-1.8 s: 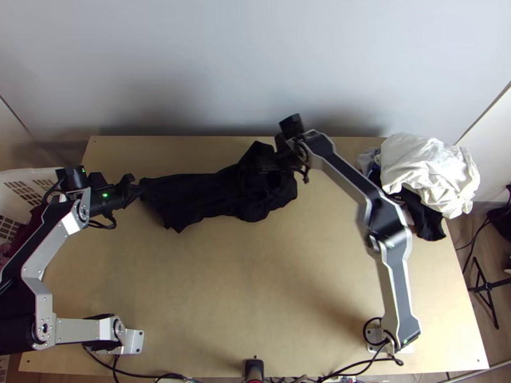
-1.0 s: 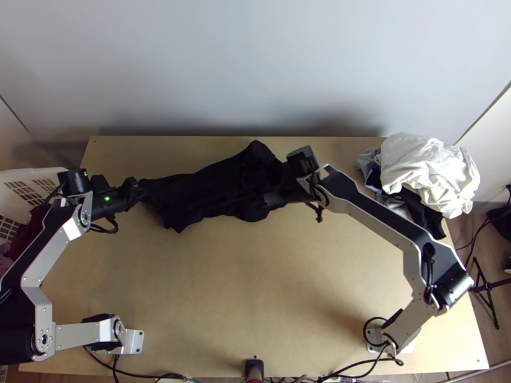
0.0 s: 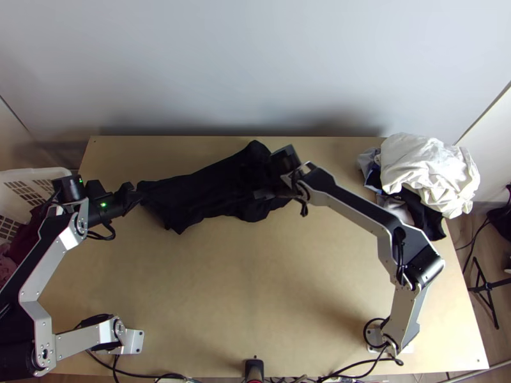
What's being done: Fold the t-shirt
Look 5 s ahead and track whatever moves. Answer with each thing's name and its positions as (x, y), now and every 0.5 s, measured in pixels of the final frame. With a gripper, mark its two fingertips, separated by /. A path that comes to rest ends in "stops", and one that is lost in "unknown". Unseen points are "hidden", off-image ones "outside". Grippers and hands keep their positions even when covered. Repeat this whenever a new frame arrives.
black t-shirt: (224, 189) (222, 190) (218, 191) (217, 190) (230, 203) (230, 215) (227, 226) (221, 229) (218, 214) (216, 195) (212, 188)
robot's left gripper: (145, 196)/(145, 196) (140, 196)/(140, 196) (133, 188)/(133, 188) (109, 169)/(109, 169) (88, 190)/(88, 190) (61, 212)/(61, 212) (87, 209)/(87, 209) (103, 189)/(103, 189) (128, 166)/(128, 166) (144, 141)/(144, 141) (138, 135)/(138, 135)
robot's right gripper: (260, 190)/(269, 187) (266, 187)/(266, 187) (280, 175)/(280, 175) (329, 156)/(329, 156) (390, 148)/(390, 148) (452, 135)/(452, 135) (422, 153)/(422, 153) (358, 153)/(358, 153) (336, 144)/(336, 144) (324, 116)/(324, 116) (317, 109)/(317, 109)

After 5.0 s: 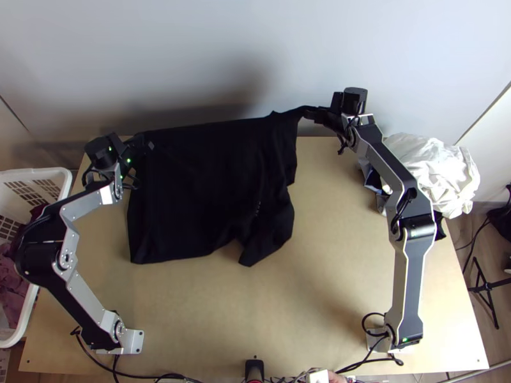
black t-shirt: (212, 188) (210, 184) (213, 191) (215, 193) (215, 193) (215, 193) (215, 193) (215, 193) (215, 191) (212, 194) (212, 200)
robot's left gripper: (138, 135)/(138, 135) (136, 133)/(136, 133) (131, 145)/(146, 141) (138, 151)/(154, 148) (150, 144)/(165, 138) (158, 145)/(172, 138) (165, 147)/(176, 141) (166, 148)/(169, 146) (160, 143)/(160, 143) (147, 144)/(147, 144) (144, 160)/(144, 160)
robot's right gripper: (317, 109)/(317, 109) (312, 109)/(312, 109) (309, 112)/(309, 112) (308, 117)/(308, 117) (300, 125)/(300, 125) (301, 128)/(301, 128) (301, 126)/(301, 126) (300, 122)/(300, 122) (301, 121)/(301, 121) (294, 155)/(294, 155) (284, 183)/(284, 183)

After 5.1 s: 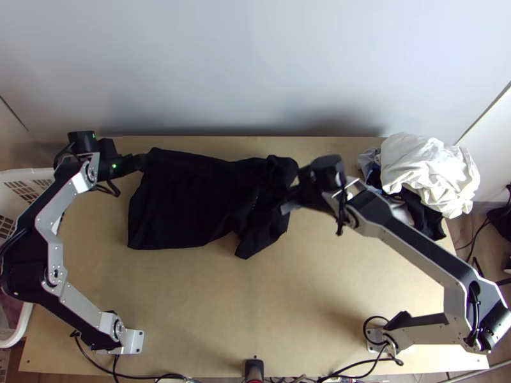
robot's left gripper: (143, 163)/(143, 163) (126, 183)/(143, 174) (131, 216)/(148, 207) (128, 232)/(146, 223) (122, 232)/(141, 224) (120, 232)/(139, 223) (123, 235)/(140, 229) (133, 234)/(133, 234) (131, 236)/(131, 236) (131, 237)/(131, 237) (133, 243)/(142, 239)
robot's right gripper: (281, 191)/(283, 190) (270, 208)/(295, 197) (271, 245)/(295, 234) (248, 272)/(270, 257) (236, 265)/(259, 250) (238, 250)/(262, 236) (242, 253)/(263, 238) (245, 252)/(259, 242) (239, 256)/(261, 239) stops

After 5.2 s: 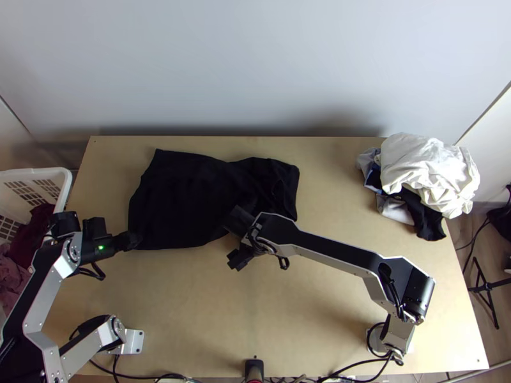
black t-shirt: (212, 201) (212, 201) (212, 201) (212, 201) (212, 202) (214, 201) (217, 195) (215, 192) stops
robot's left gripper: (133, 242)/(142, 239) (131, 241)/(141, 238) (136, 242)/(142, 241) (134, 241)/(134, 241) (133, 247)/(133, 247) (129, 235)/(129, 235) (116, 208)/(116, 208) (118, 184)/(118, 184) (131, 173)/(131, 173) (138, 170)/(138, 170) (139, 168)/(139, 168)
robot's right gripper: (237, 259)/(259, 241) (237, 260)/(259, 242) (237, 265)/(255, 249) (246, 255)/(247, 254) (252, 257)/(253, 256) (266, 250)/(266, 250) (273, 185)/(273, 185) (269, 161)/(269, 161) (285, 159)/(285, 158) (289, 160)/(289, 160) (291, 165)/(292, 165)

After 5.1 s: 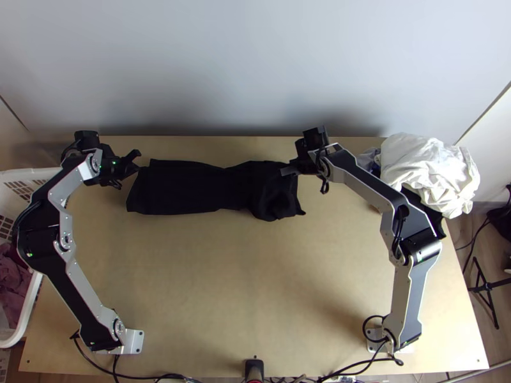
black t-shirt: (217, 188) (217, 189) (217, 189) (217, 189) (218, 190) (212, 193) (186, 201) (180, 202) (190, 201) (203, 199) (210, 196)
robot's left gripper: (139, 169)/(139, 169) (127, 175)/(141, 163) (127, 186)/(141, 173) (136, 192)/(149, 181) (147, 192)/(158, 183) (159, 193)/(159, 192) (117, 207)/(117, 207) (115, 201)/(115, 200) (154, 196)/(154, 196) (181, 196)/(181, 195) (201, 190)/(202, 190)
robot's right gripper: (291, 165)/(292, 165) (283, 168)/(306, 163) (291, 155)/(319, 149) (287, 159)/(316, 152) (285, 164)/(315, 158) (288, 165)/(318, 159) (288, 165)/(318, 159) (287, 168)/(317, 162) (290, 175)/(319, 168) (292, 183)/(321, 176) (295, 189)/(324, 182)

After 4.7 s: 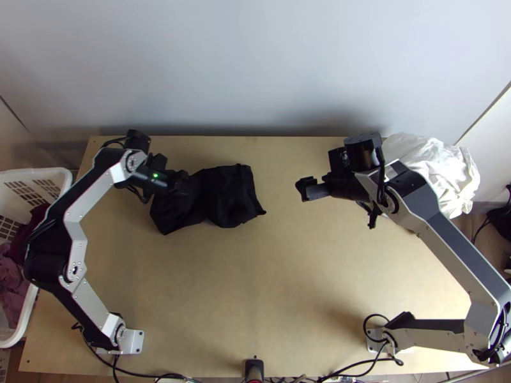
black t-shirt: (207, 198) (212, 195) (216, 195) stops
robot's left gripper: (190, 197)/(191, 196) (206, 186)/(207, 185) (223, 189)/(225, 189) (233, 186)/(242, 183) (241, 181)/(251, 179) (246, 180)/(256, 177) (210, 144)/(217, 137) (189, 186)/(197, 183) (158, 195)/(168, 191) (142, 201)/(153, 196) (132, 205)/(143, 199)
robot's right gripper: (293, 185)/(322, 179) (296, 192)/(324, 185) (295, 195)/(324, 188) (297, 201)/(325, 195) (297, 202)/(325, 196) (300, 201)/(327, 195) (287, 199)/(314, 193) (268, 197)/(295, 187) (237, 190)/(245, 186) (208, 191)/(208, 191) (219, 208)/(219, 208)

